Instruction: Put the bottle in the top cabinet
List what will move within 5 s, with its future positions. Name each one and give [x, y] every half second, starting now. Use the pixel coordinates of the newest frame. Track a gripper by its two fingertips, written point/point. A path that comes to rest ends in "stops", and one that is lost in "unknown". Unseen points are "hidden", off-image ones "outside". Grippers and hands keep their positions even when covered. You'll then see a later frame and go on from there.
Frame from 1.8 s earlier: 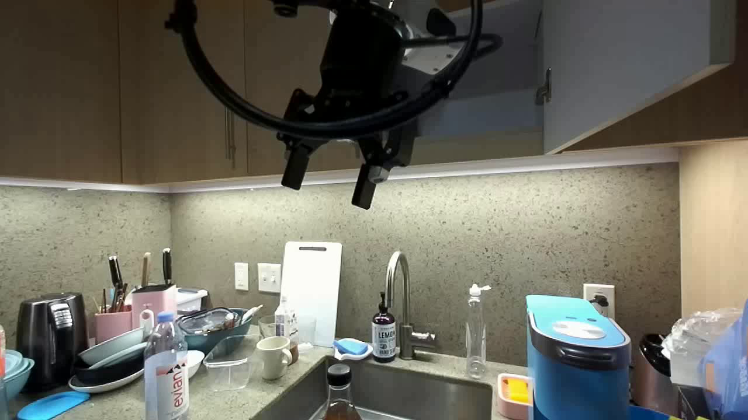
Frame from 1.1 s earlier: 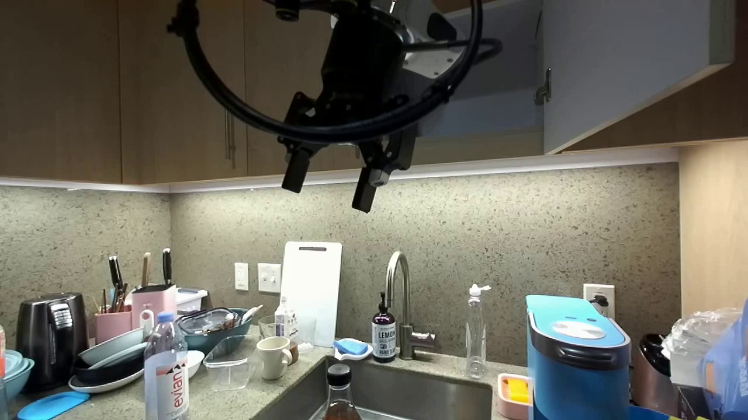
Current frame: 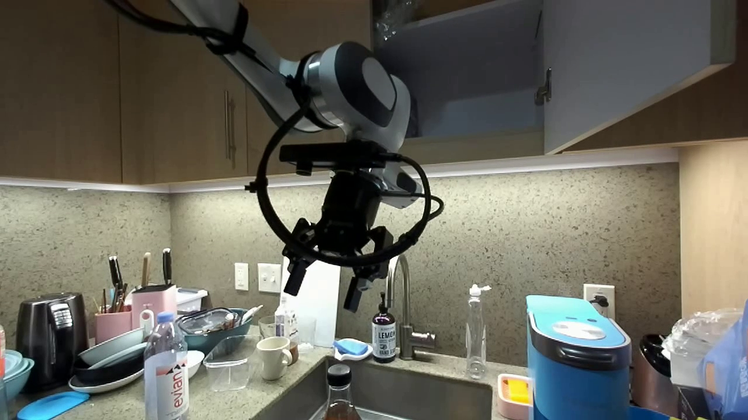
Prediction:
gripper: [348, 310]/[294, 296] [384, 321]/[334, 310] [384, 324]/[334, 314] [353, 352]/[304, 345] [354, 359]/[305, 354] [368, 378]/[321, 369] [372, 382]/[326, 373] [367, 391]/[317, 382] [364, 411]/[324, 403] [373, 411]/[321, 400] [354, 400]/[302, 387]

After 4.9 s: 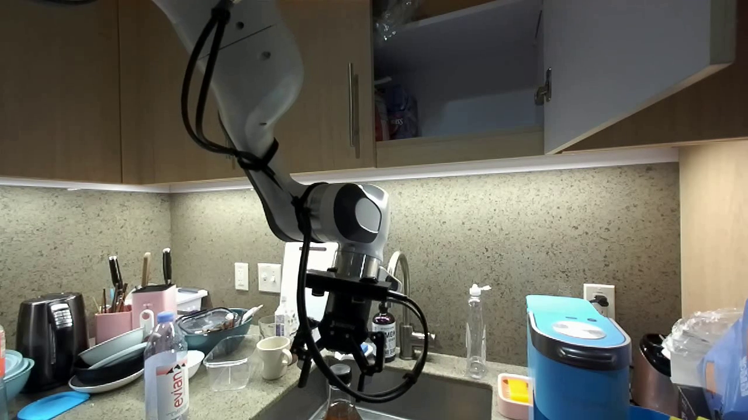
amber liquid bottle with black cap: [340, 408] [340, 408] [337, 408] [328, 407] [324, 396] [320, 381] [322, 356] [324, 330] [322, 291] [326, 256] [339, 220]
gripper: [358, 401]/[306, 389] [347, 395]/[298, 384] [345, 396]/[302, 386] [334, 399]/[312, 394] [333, 397]/[312, 392] [327, 356]/[305, 350] [324, 367]/[303, 360] [331, 335]/[311, 330] [319, 256]/[302, 253] [320, 252]/[302, 248] [335, 191]/[318, 188]

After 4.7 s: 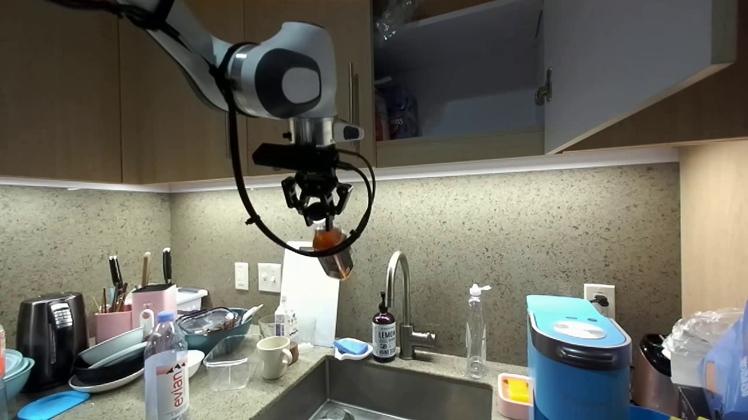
amber liquid bottle with black cap: [331, 245] [345, 197] [360, 150] [375, 128] [408, 102] [420, 100] [423, 107] [428, 108] [437, 109] [455, 111] [457, 112]
gripper: [327, 230]/[310, 227] [343, 153]/[326, 151] [356, 114]/[339, 112] [360, 120]/[343, 117] [391, 87]/[375, 83] [401, 94]/[386, 90] [402, 100]/[387, 96] [411, 103]/[396, 99] [418, 105]/[404, 101] [437, 109]/[423, 106] [438, 110]/[424, 107]

